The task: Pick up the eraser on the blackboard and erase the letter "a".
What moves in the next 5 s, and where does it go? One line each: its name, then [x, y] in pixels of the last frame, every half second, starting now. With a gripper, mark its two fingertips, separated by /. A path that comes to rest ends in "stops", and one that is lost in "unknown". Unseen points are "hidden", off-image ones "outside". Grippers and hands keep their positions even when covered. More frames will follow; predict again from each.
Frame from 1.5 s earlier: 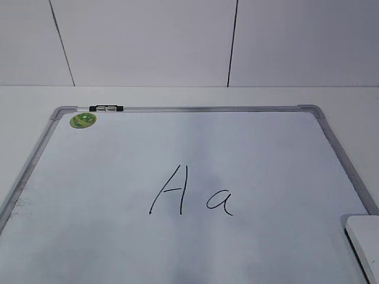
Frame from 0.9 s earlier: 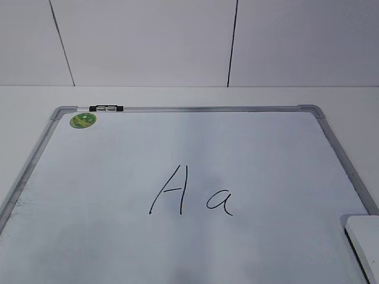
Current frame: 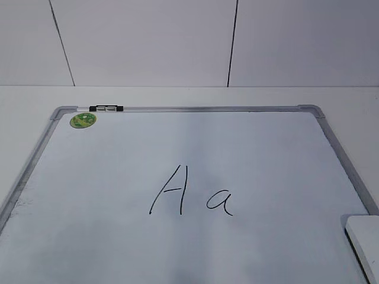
right gripper: outside outside outside outside outside outside outside [378, 256]/[378, 251] [374, 266]/[378, 261] [370, 262]/[378, 258] [367, 258]/[378, 253]

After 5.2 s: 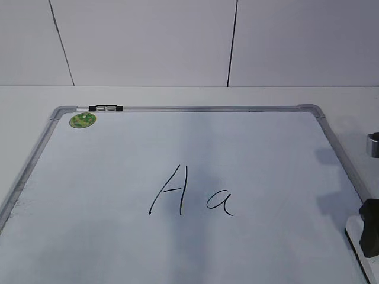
white eraser: [378, 259] [378, 259] [378, 259] [378, 259] [378, 259] [378, 259] [378, 259] [378, 252] [378, 241] [373, 236] [359, 224]
right gripper: [367, 257]/[378, 252] [366, 270]/[378, 264] [363, 275]/[378, 269] [361, 272]/[378, 265] [362, 275]/[378, 268] [362, 275]/[378, 268] [362, 275]/[378, 268] [361, 263]/[378, 256] [358, 244]/[378, 237] [347, 241]/[378, 233] [334, 230]/[378, 222]

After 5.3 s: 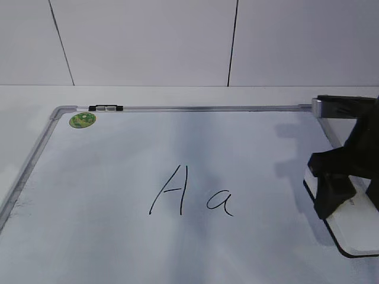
white eraser: [346, 212] [307, 182] [286, 179] [286, 179] [286, 179] [287, 179] [284, 185] [268, 204] [266, 205] [265, 205] [261, 205]
left gripper: outside outside [7, 180]/[2, 181] [15, 185]/[10, 186] [17, 187]/[11, 188] stops
right gripper: [322, 219]/[378, 210] [283, 188]/[336, 179] [263, 184]/[312, 172] [263, 184]/[312, 172] [263, 184]/[312, 172] [264, 185]/[313, 172] [262, 191]/[310, 178] [247, 209]/[293, 193] [246, 211]/[291, 194] [245, 211]/[289, 195] [242, 212]/[284, 196]

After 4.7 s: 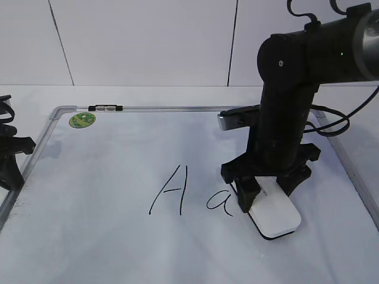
white eraser: [265, 205] [258, 205] [251, 205] [240, 207] [228, 210] [236, 203] [241, 198] [228, 208] [223, 212] [226, 209] [229, 206]
right gripper: [245, 212]/[288, 196] [239, 212]/[281, 195] [232, 213]/[274, 195] [222, 215]/[263, 196] [209, 218]/[249, 198] [217, 210]/[258, 193] [223, 205]/[263, 189] [210, 216]/[250, 197] [204, 220]/[245, 200] [207, 217]/[248, 198] [210, 214]/[251, 196]

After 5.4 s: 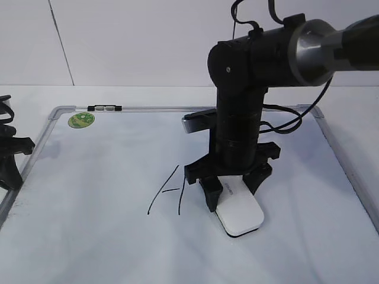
white eraser: [231, 204] [259, 169] [287, 133] [320, 145] [338, 156] [340, 160] [340, 163] [339, 168] [338, 173] stops
right gripper: [213, 211]/[253, 194] [239, 175]/[281, 162] [265, 138]/[309, 130] [298, 149]/[344, 143] [315, 160]/[362, 155] [317, 165]/[364, 160] [317, 169]/[364, 163] [317, 174]/[362, 168] [316, 179]/[361, 173] [316, 180]/[361, 173] [312, 171]/[356, 166]

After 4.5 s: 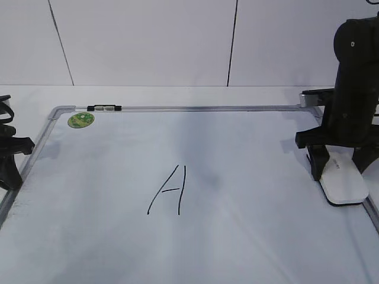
left gripper: [17, 189]/[11, 190] [17, 189]/[11, 190] [17, 189]/[11, 190] [17, 189]/[11, 190] [15, 183]/[4, 184] [4, 164]/[0, 166] outside outside outside outside outside
right gripper: [316, 180]/[361, 173] [312, 171]/[356, 166] [310, 158]/[354, 154] [318, 134]/[362, 131] [317, 128]/[360, 126] [317, 119]/[361, 119] [340, 80]/[377, 82] [367, 51]/[378, 53] outside outside outside

